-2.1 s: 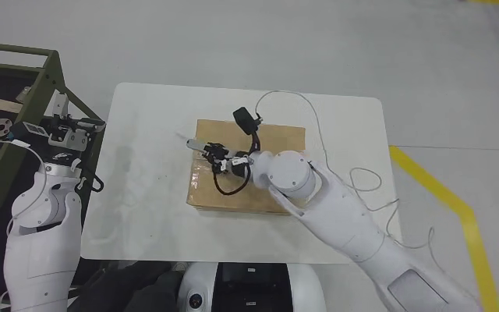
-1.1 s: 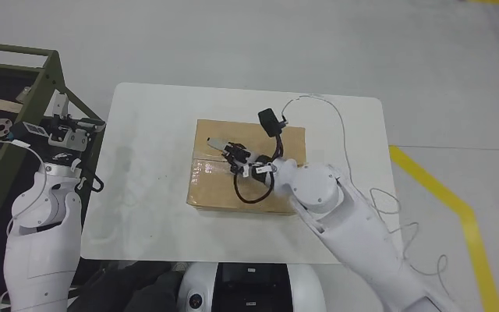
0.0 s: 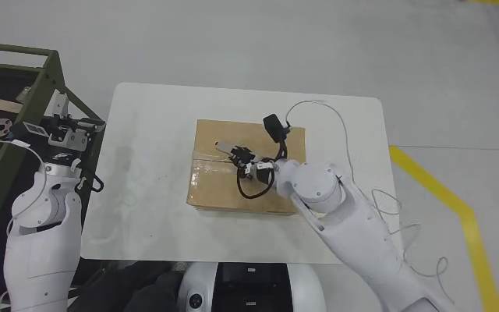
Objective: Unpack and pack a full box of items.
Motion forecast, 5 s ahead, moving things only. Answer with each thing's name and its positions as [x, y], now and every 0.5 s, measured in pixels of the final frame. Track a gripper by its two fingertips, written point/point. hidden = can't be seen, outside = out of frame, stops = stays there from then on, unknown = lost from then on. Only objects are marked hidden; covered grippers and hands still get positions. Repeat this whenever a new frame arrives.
robot's right gripper: [216, 143]/[243, 168] [249, 137]/[269, 167] [264, 145]/[275, 168] [270, 165]/[275, 194] [285, 154]/[283, 189] [302, 148]/[296, 186] [301, 153]/[296, 190] [297, 162]/[295, 179] [295, 172]/[295, 173] [292, 161]/[292, 161] [294, 159]/[294, 159]

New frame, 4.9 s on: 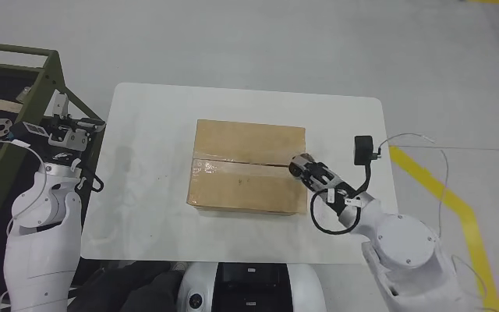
taped cardboard box: [249, 167] [253, 168] [257, 170] stops
robot's right gripper: [292, 156]/[292, 156] [303, 166]/[303, 166] [306, 167]/[306, 168] [307, 166]/[307, 166] [314, 147]/[320, 186] [291, 143]/[298, 171] [291, 155]/[291, 156] [291, 157]/[291, 158] [283, 161]/[283, 161] [263, 163]/[263, 163] [240, 166]/[240, 166]

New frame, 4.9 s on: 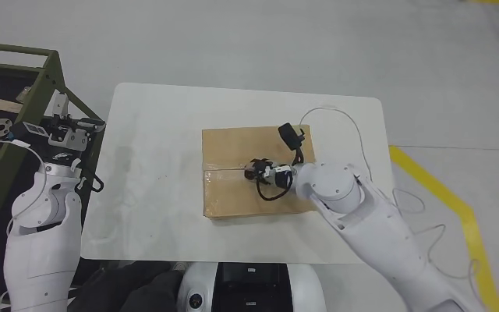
robot's right gripper: [244, 165]/[245, 166] [222, 172]/[222, 172] [241, 168]/[242, 168] [268, 166]/[268, 166] [291, 165]/[292, 165] [310, 162]/[310, 162] [320, 159]/[320, 160] [316, 158]/[316, 159] [315, 153]/[315, 153] [344, 141]/[344, 141] [361, 127]/[361, 128]

